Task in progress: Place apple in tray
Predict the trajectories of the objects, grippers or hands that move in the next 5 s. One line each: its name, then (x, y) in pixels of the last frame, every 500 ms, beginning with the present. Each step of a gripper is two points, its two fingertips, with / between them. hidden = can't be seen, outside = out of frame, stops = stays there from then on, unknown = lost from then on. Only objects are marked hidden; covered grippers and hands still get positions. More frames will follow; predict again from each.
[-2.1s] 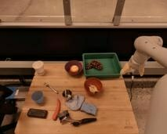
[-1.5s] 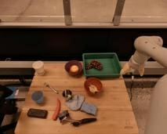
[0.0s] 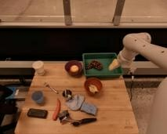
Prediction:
robot's right gripper: (112, 69)/(129, 67) (95, 64)/(109, 58) (93, 64)/(107, 57) (88, 63)/(102, 56) (74, 62)/(86, 54) (70, 64)/(82, 57) (70, 66)/(82, 60) (70, 71)/(82, 66) (68, 71)/(79, 66) (70, 70)/(80, 66) (70, 69)/(81, 65)

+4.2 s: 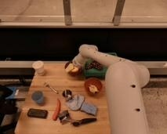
apple: (74, 69) (74, 69) (74, 69) (73, 69) (73, 69) (74, 66) (74, 62) (78, 59) (86, 58) (95, 60) (98, 61)
robot's right gripper: (68, 71)/(79, 66) (70, 70)/(81, 65) (70, 69)/(81, 65) (70, 70)/(77, 67) (73, 69)/(74, 68) (74, 65)/(75, 65) (75, 61)/(76, 61) (80, 58)/(80, 58) (87, 57)/(88, 57) (98, 59)/(99, 59) (100, 60)/(101, 60)

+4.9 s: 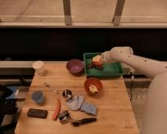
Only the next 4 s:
apple: (98, 61) (100, 62) (102, 62) (105, 64) (106, 66) (107, 67) (107, 68) stops
robot's right gripper: (100, 60)/(101, 60) (100, 60)/(101, 60) (103, 61)/(104, 61) (108, 63)/(109, 63) (108, 65)/(110, 65) (104, 65)/(113, 68) (103, 65)/(115, 69) (103, 64)/(115, 67) (101, 58)/(114, 60)

